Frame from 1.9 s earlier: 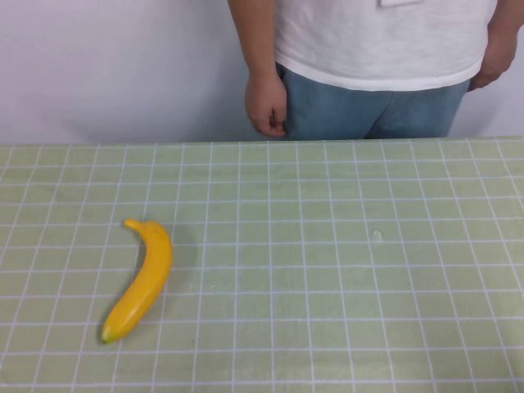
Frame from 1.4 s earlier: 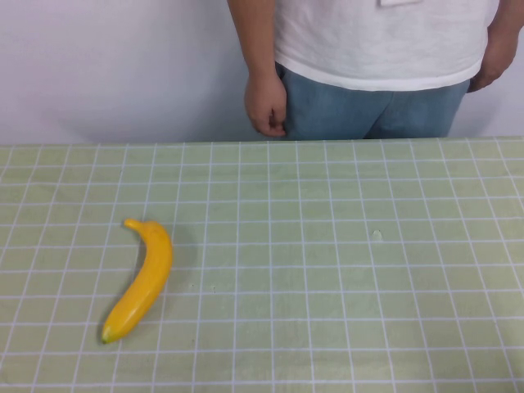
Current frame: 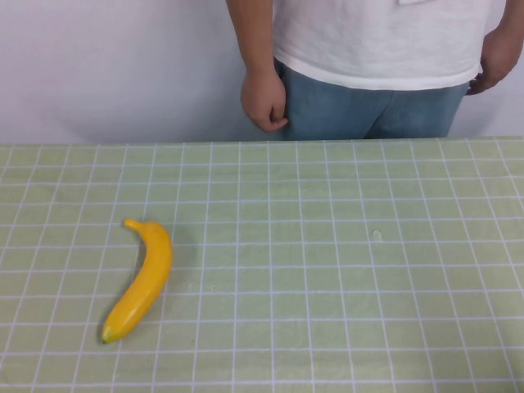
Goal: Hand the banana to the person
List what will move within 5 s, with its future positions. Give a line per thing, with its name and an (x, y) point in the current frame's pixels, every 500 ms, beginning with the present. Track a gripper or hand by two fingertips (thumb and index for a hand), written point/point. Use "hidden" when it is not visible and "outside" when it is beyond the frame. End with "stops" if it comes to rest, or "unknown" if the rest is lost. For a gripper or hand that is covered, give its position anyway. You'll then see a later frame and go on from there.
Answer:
yellow banana: (145, 281) (145, 281) (145, 281) (145, 281) (145, 281) (145, 281) (139, 264) (130, 193) (181, 116) (269, 143) (312, 188)
human hand on the left: (276, 120)/(287, 121) (272, 116)/(286, 117) (270, 115)/(284, 117) (270, 116)/(285, 117) (269, 116)/(285, 118) (269, 116)/(284, 118) (268, 115)/(284, 117) (283, 138)/(299, 140) (273, 195)/(316, 225) (247, 211)/(313, 261) (258, 204)/(318, 243)
robot's left gripper: outside outside (22, 246)/(28, 247) (83, 267)/(125, 278) (105, 301)/(142, 316) (112, 314)/(145, 328) (112, 322)/(129, 331) (88, 238)/(104, 254) (117, 145)/(130, 168) (241, 190)/(247, 216) (250, 213)/(255, 237)

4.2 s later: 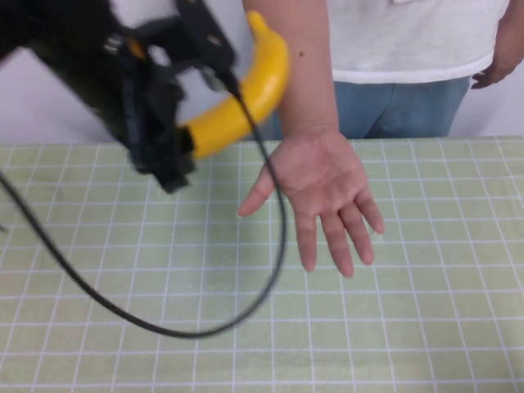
yellow banana: (236, 106) (291, 167) (310, 182) (304, 156) (298, 145) (298, 146) (298, 147) (312, 149) (314, 144) (307, 147) (303, 150)
human hand on the left: (239, 214)/(309, 271) (252, 209)/(315, 254) (261, 199)/(320, 234) (285, 195)/(321, 178) (311, 200)/(322, 150) (316, 200)/(324, 152) (314, 199)/(323, 152) (328, 202)/(337, 154) (330, 196)/(341, 149) (323, 198)/(332, 152) (320, 200)/(329, 155)
human hand on the right: (475, 77)/(472, 88) (474, 76)/(470, 86) (474, 76)/(470, 85) (474, 77)/(469, 86) (473, 78)/(469, 87) outside outside outside (484, 57)/(481, 67) (476, 77)/(467, 88) (474, 81)/(465, 92)
robot's left gripper: (175, 144)/(184, 168) (249, 205)/(253, 230) (249, 210)/(258, 239) (215, 108)/(248, 159) (82, 190)/(99, 211) outside outside outside outside outside outside

